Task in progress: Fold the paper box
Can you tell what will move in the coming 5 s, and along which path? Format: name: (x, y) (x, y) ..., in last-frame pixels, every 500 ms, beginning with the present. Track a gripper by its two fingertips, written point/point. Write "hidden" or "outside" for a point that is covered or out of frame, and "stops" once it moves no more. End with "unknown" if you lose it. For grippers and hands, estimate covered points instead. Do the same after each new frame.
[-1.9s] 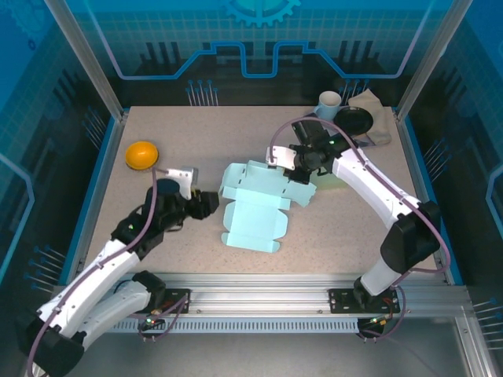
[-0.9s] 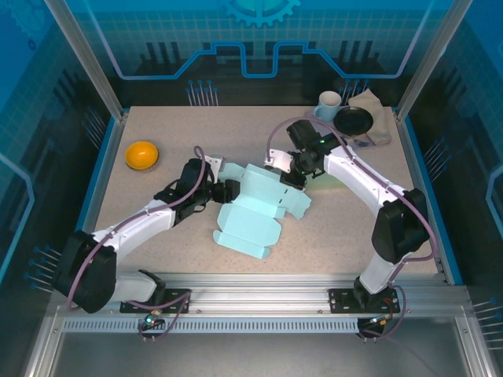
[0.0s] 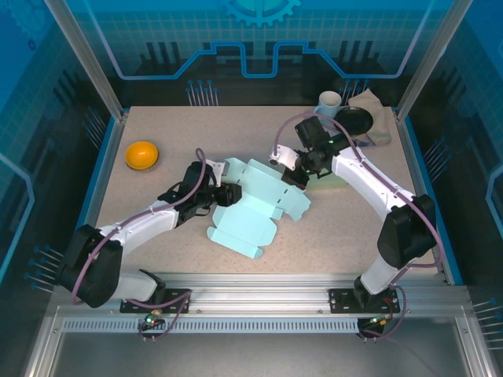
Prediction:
light blue paper box blank: (253, 205) (258, 214) (262, 212) (266, 209) (268, 210) stops
robot's left gripper: (231, 189)/(240, 190) (237, 202)/(250, 202) (207, 197)/(223, 200) (191, 203)/(204, 202) (208, 206)/(220, 207) (223, 206)/(234, 210) (232, 201)/(243, 206) (238, 201)/(248, 206) (242, 195)/(251, 200) stops

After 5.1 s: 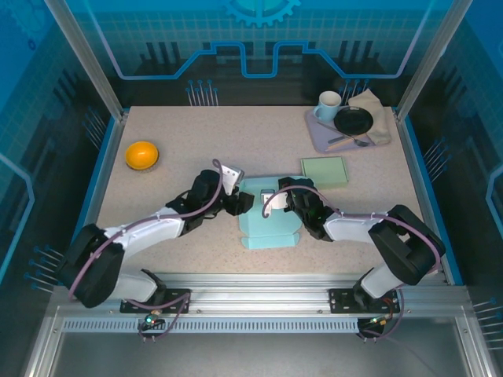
robot's left gripper: (238, 190)/(252, 197) (213, 197)/(225, 199) (230, 193)/(240, 196) (242, 194)/(250, 197) (244, 188)/(250, 190) (241, 186)/(243, 187) (236, 186)/(243, 187) (230, 191)/(243, 193) (236, 193)/(242, 195) (239, 188)/(241, 189) (232, 189)/(249, 193)

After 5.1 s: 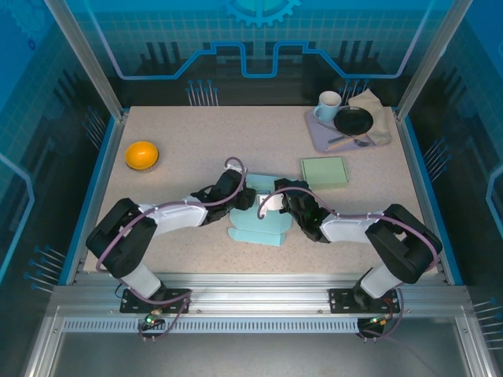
robot's left gripper: (233, 189)/(249, 193) (235, 184)/(246, 188) (241, 180)/(243, 180) (234, 184)/(244, 186) (229, 192)/(243, 195) (238, 189)/(245, 191) (235, 186)/(239, 186) (228, 186)/(240, 185) (224, 199)/(239, 201) (219, 193)/(231, 196) (229, 186)/(236, 190)

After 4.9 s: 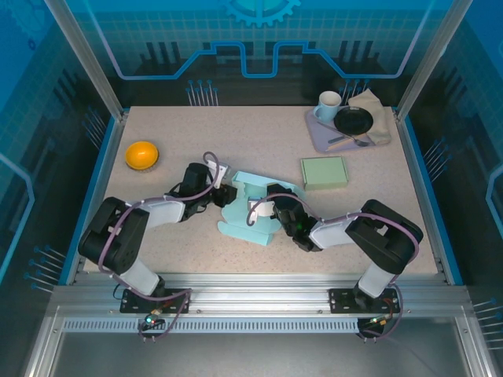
light blue paper box blank: (257, 207) (257, 207) (255, 206) (254, 204) (253, 203) (257, 198) (260, 193) (263, 195) (265, 198) stops
robot's left gripper: (228, 187)/(235, 190) (236, 184)/(240, 187) (238, 182)/(240, 183) (236, 179)/(238, 180) (236, 178)/(238, 178) (238, 177)/(240, 177) (235, 174)/(237, 174) (244, 177)/(245, 177) (249, 179)/(252, 180) (244, 188)/(250, 191) (248, 183)/(251, 184)
robot's right gripper: (270, 187)/(270, 187) (269, 188)/(269, 188) (269, 188)/(269, 188) (268, 187)/(268, 187) (268, 186)/(268, 186) (268, 187)/(269, 186) (269, 203)/(271, 194) (279, 166)/(289, 157) (279, 179)/(288, 173) stops

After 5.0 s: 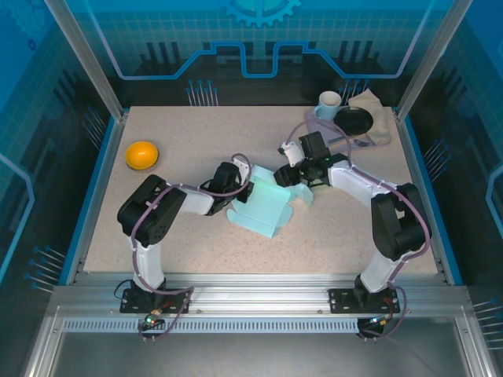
robot's left gripper: (248, 183)/(251, 185) (248, 180)/(250, 180) (245, 181)/(250, 182) (245, 180)/(246, 180) (241, 184)/(248, 186) (233, 189)/(246, 194) (235, 183)/(247, 188) (247, 176)/(248, 177) (244, 178)/(246, 179) (244, 181)/(246, 181) (245, 183)/(246, 183)
robot's right gripper: (276, 178)/(285, 173) (278, 172)/(287, 169) (277, 172)/(285, 169) (276, 172)/(285, 168) (275, 173)/(284, 170) (275, 174)/(284, 170) (275, 175)/(284, 171) (273, 176)/(282, 172) (285, 172)/(297, 170) (284, 180)/(297, 182) (277, 178)/(283, 180)

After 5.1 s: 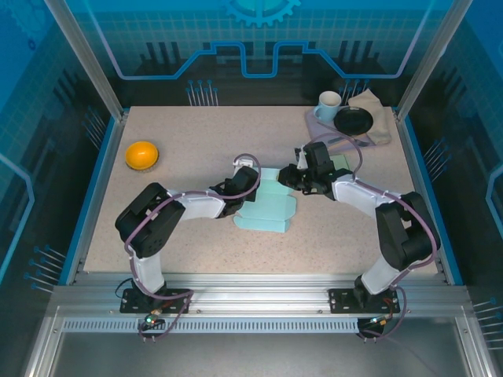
light blue paper box blank: (267, 199) (267, 200) (267, 200) (267, 200) (265, 201) (266, 202) (261, 206) (254, 211) stops
robot's left gripper: (244, 183)/(246, 183) (243, 185)/(245, 185) (241, 186)/(243, 186) (241, 187)/(243, 187) (241, 187)/(243, 187) (241, 187)/(243, 187) (231, 192)/(233, 193) stops
robot's right gripper: (279, 178)/(281, 179) (285, 180)/(295, 182) (297, 183)/(300, 184) (294, 185)/(296, 185) (280, 186)/(281, 186) (293, 175)/(302, 173) (308, 185)/(316, 174) (297, 204)/(301, 192) (285, 203)/(289, 191) (277, 203)/(281, 191) (275, 196)/(281, 186)

